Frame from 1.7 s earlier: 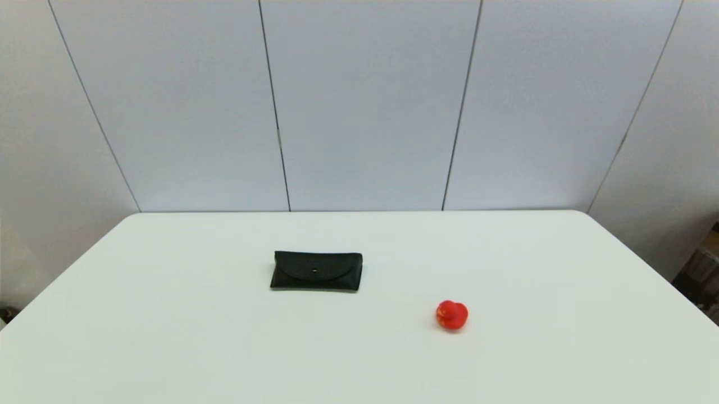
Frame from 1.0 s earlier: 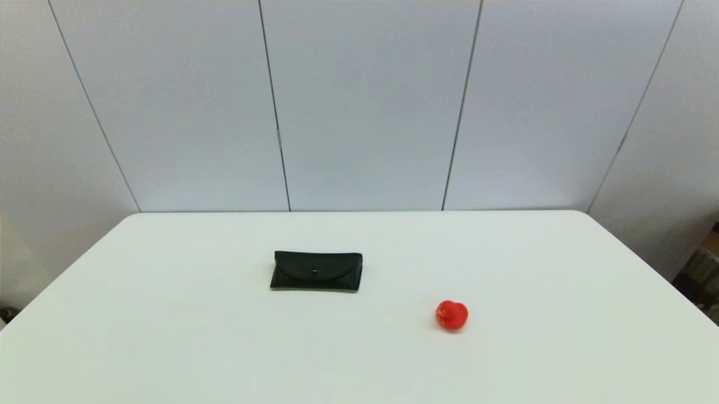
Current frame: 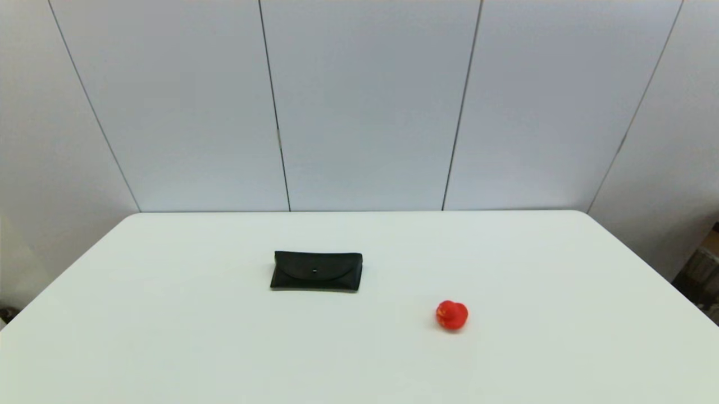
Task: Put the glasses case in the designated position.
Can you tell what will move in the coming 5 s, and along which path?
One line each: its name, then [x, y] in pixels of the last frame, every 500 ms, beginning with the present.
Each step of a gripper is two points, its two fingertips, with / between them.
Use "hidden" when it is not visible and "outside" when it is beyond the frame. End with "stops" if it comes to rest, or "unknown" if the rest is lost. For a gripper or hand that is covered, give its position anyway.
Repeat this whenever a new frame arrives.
robot's left gripper: outside outside outside outside [76, 178]/[146, 206] [217, 209]/[267, 241] [280, 234]/[314, 272] [302, 227]/[334, 262] [290, 235]/[320, 266] [289, 241]/[317, 273] [299, 248]/[322, 284]

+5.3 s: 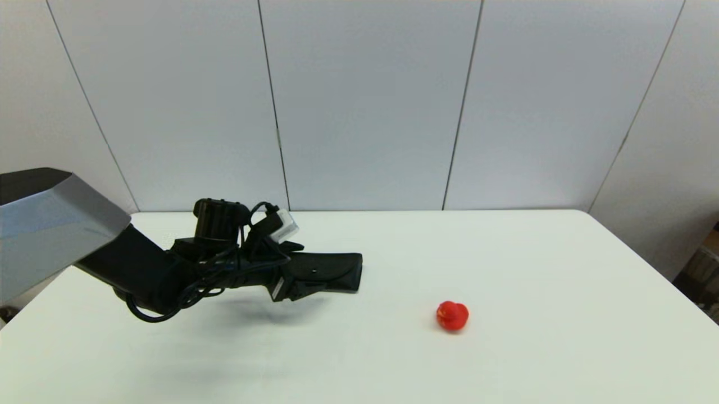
black glasses case: [317, 272] [315, 264] [313, 256] [311, 245] [310, 217] [323, 192] [363, 174] [403, 194] [421, 234] [425, 244] [432, 246]
robot's left gripper: [301, 248]/[323, 282] [299, 251]/[321, 283] [301, 259]/[312, 275] [307, 233]/[314, 239] [302, 200]/[304, 200] [313, 175]/[314, 175] [352, 150]/[354, 151] [400, 176]/[402, 176] [418, 220]/[420, 221] [420, 233]/[422, 234] [429, 234]/[430, 235]

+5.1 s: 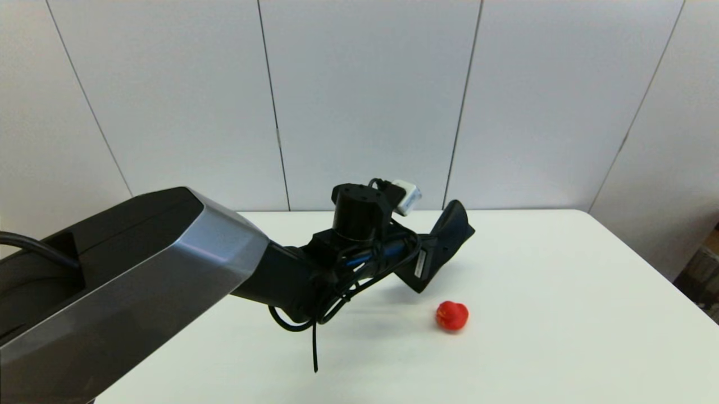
black glasses case: [434, 247] [434, 256] [435, 265] stops
robot's left gripper: [429, 236]/[430, 237] [423, 236]/[433, 241] [413, 230]/[444, 246] [363, 233]/[402, 251] [241, 248]/[287, 261] [100, 245]/[167, 244] outside/[83, 201] outside outside outside outside

